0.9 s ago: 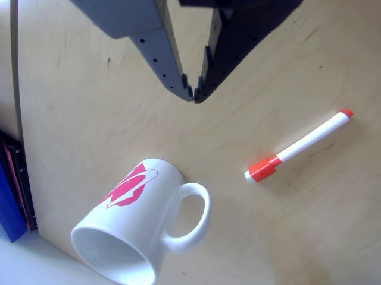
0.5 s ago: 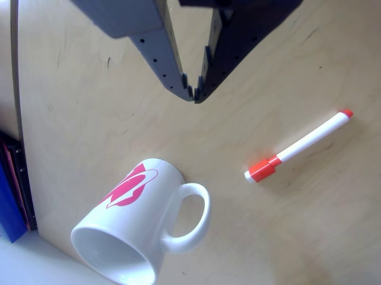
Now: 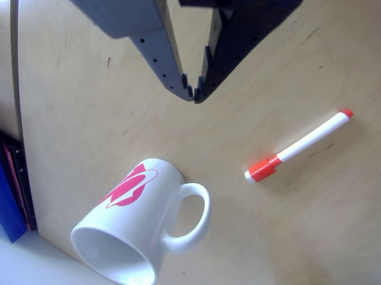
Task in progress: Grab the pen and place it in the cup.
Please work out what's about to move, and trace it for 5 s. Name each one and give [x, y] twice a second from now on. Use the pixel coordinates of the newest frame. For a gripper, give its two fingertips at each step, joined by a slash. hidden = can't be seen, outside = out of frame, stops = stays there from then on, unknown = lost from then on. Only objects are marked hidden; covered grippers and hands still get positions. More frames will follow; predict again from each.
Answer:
white pen with red cap: [298, 147] [298, 147] [298, 147] [298, 147] [298, 147] [294, 161] [193, 176] [132, 156] [150, 125] [159, 109] [162, 101]
grey and black gripper: [192, 101]/[196, 103] [192, 101]/[196, 103] [192, 101]/[196, 103] [192, 101]/[196, 103] [192, 101]/[196, 103] [133, 101]/[196, 103] [118, 102]/[196, 103] [118, 102]/[196, 103] [118, 102]/[196, 103] [124, 102]/[196, 103] [139, 104]/[196, 103]

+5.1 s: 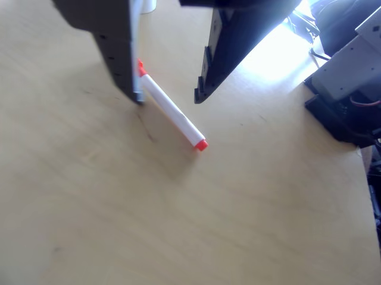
white pen with red cap: [163, 99] [188, 90] [188, 90] [188, 90] [188, 90] [188, 90] [188, 90] [188, 90] [188, 92] [188, 95] [187, 95]
grey and black gripper: [142, 105]/[196, 103] [181, 103]/[196, 103] [181, 103]/[196, 103] [181, 103]/[196, 103] [181, 103]/[196, 103] [181, 103]/[196, 103] [181, 103]/[196, 103] [181, 103]/[196, 103] [181, 103]/[196, 103] [181, 103]/[196, 103] [177, 103]/[196, 103]

